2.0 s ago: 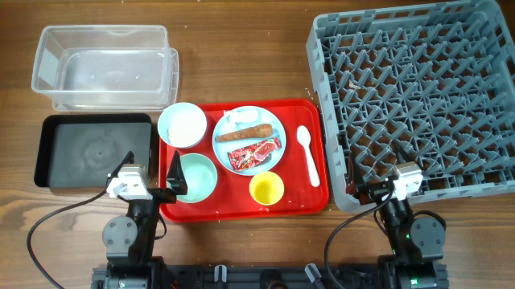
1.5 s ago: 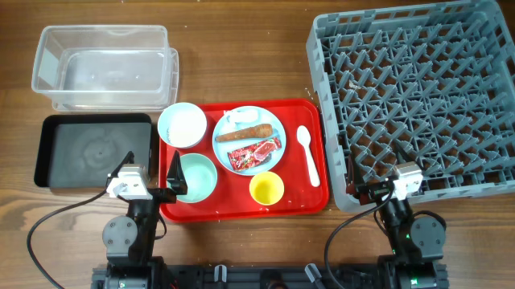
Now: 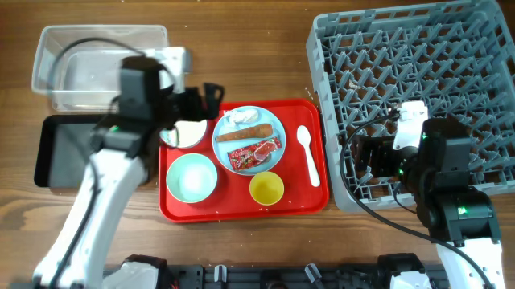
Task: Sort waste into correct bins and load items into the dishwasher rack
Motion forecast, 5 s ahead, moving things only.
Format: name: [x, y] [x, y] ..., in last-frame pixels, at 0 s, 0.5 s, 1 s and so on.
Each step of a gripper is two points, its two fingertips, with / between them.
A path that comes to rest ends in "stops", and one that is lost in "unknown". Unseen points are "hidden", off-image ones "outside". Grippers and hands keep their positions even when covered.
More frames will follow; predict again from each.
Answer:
crumpled white napkin: [241, 117] hidden hidden hidden hidden [109, 74] stops
carrot: [245, 133] [245, 133] [245, 133] [245, 132] [245, 132] [245, 132] [246, 131] [246, 128] [168, 140] [90, 153] [74, 165]
red snack wrapper: [254, 154] [254, 154] [254, 154] [254, 154] [254, 154] [254, 154] [253, 149] [252, 140] stops
robot's left gripper: [187, 86]/[225, 90] [228, 111]/[255, 120] [237, 117]/[243, 119] [217, 78]/[217, 78] [106, 49]/[130, 43] [176, 69]/[202, 72] [224, 128]/[244, 142] [235, 131]/[240, 135] [236, 115]/[237, 115] [101, 133]/[103, 132] [76, 172]/[81, 161]

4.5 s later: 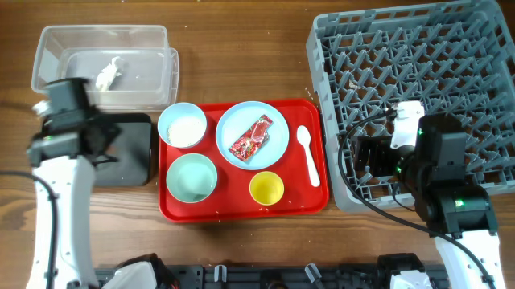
carrot: [90, 153] [74, 165] [73, 173] stops
red snack wrapper: [251, 138] [251, 138] [251, 138] [253, 139] [242, 135] [209, 119] hidden hidden [93, 83] stops
yellow cup: [266, 188] [266, 188] [266, 188] [266, 188] [266, 188] [266, 188] [266, 188] [266, 188] [266, 188] [266, 188] [263, 129]
robot's left gripper: [101, 133]/[103, 132] [76, 172]/[81, 161] [129, 98]/[153, 87] [232, 125]/[263, 138] [247, 140]/[249, 141] [231, 127]/[231, 127] [138, 72]/[138, 72] [121, 68]/[144, 61] [183, 135]/[206, 133] [248, 178]/[261, 181] [249, 139]/[249, 139]

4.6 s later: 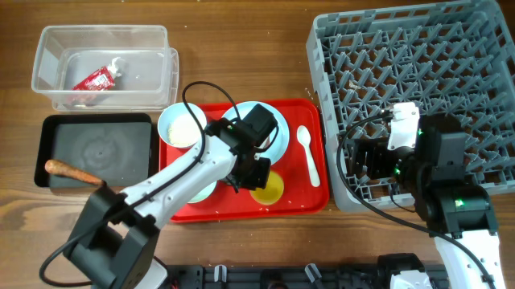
yellow cup: [266, 188] [262, 115] [284, 117] [299, 118] [300, 118] [301, 114] [328, 102] [441, 105] [481, 138] [478, 138] [476, 138]
robot's left gripper: [251, 182]/[255, 183] [247, 118]/[247, 118] [261, 111]/[261, 111] [287, 121]/[287, 121] [287, 120]/[287, 120] [287, 119]/[288, 119] [228, 110]/[237, 106] [165, 117]/[178, 114] [164, 118]/[178, 114] [163, 118]/[178, 114] [159, 125]/[176, 120]
robot's right gripper: [347, 142]/[388, 137] [347, 122]/[388, 120] [301, 141]/[306, 107] [301, 137]/[304, 102] [302, 134]/[304, 102] [302, 131]/[303, 108] [312, 112]/[327, 104] [454, 108]/[482, 124] [473, 123]/[507, 150] [426, 71]/[466, 85] [288, 128]/[319, 119]

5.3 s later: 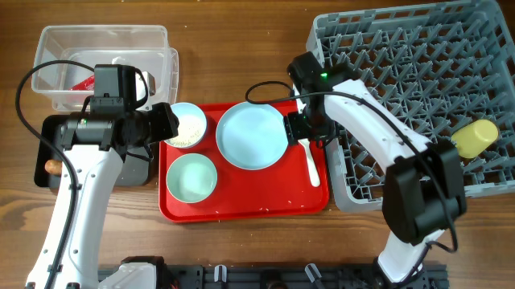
white plastic spoon: [308, 155] [314, 146] [321, 137] [331, 142] [344, 159] [351, 167] stops
light blue plate: [253, 135] [253, 135] [253, 135] [253, 135] [253, 135] [253, 135] [255, 132] [285, 105] [414, 54] [501, 20] hidden
robot's right gripper: [293, 142]/[319, 138] [298, 152]/[315, 150] [307, 147]/[312, 146] [354, 118]/[359, 118] [343, 135]/[357, 132] [284, 107]/[303, 102] [281, 133]/[286, 132] [324, 77]/[324, 77] outside outside [459, 49]/[479, 47]

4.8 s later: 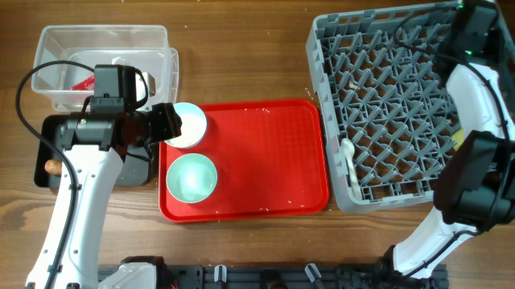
mint green bowl: [192, 177] [192, 177] [192, 177] [196, 181] [254, 149] [350, 93] [445, 37] [414, 50] hidden hidden hidden
robot's left gripper: [155, 127]/[179, 121] [154, 127]/[180, 120] [114, 154]/[151, 133] [95, 164]/[129, 136] [95, 164]/[129, 136] [95, 164]/[130, 136] [96, 162]/[130, 133] [96, 161]/[130, 133] [114, 138]/[150, 115] [184, 114]/[217, 109] [203, 124]/[203, 124]
robot's right gripper: [489, 44]/[496, 43] [426, 40]/[461, 35] [242, 127]/[265, 114] [210, 175]/[223, 169] [244, 151]/[244, 151] [429, 19]/[429, 19] [457, 36]/[457, 36] [400, 65]/[423, 57] [383, 64]/[429, 61] [353, 88]/[397, 81] [352, 88]/[395, 82]

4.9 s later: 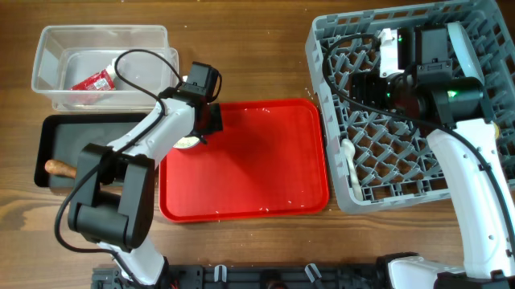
light blue bowl: [182, 125] [159, 127] [120, 137] [116, 134] [112, 131] [137, 131] [194, 136] [236, 142] [236, 142] [241, 143] [316, 117]
white rice: [184, 131] [159, 134] [117, 148] [115, 151] [113, 154] stops
robot's left gripper: [204, 124]/[205, 124] [180, 116]/[180, 116] [128, 121]/[129, 121] [102, 120]/[102, 120] [101, 119]/[101, 119] [101, 120]/[101, 120] [221, 136]/[221, 136] [228, 139]/[245, 140] [141, 142]/[164, 132] stops
robot's right gripper: [352, 88]/[395, 82] [352, 88]/[395, 82] [352, 88]/[394, 82] [353, 93]/[396, 87] [354, 95]/[396, 88] [354, 96]/[396, 90] [354, 98]/[396, 91] [337, 89]/[379, 81] [253, 128]/[277, 121] [265, 139]/[265, 139] [420, 51]/[421, 51]

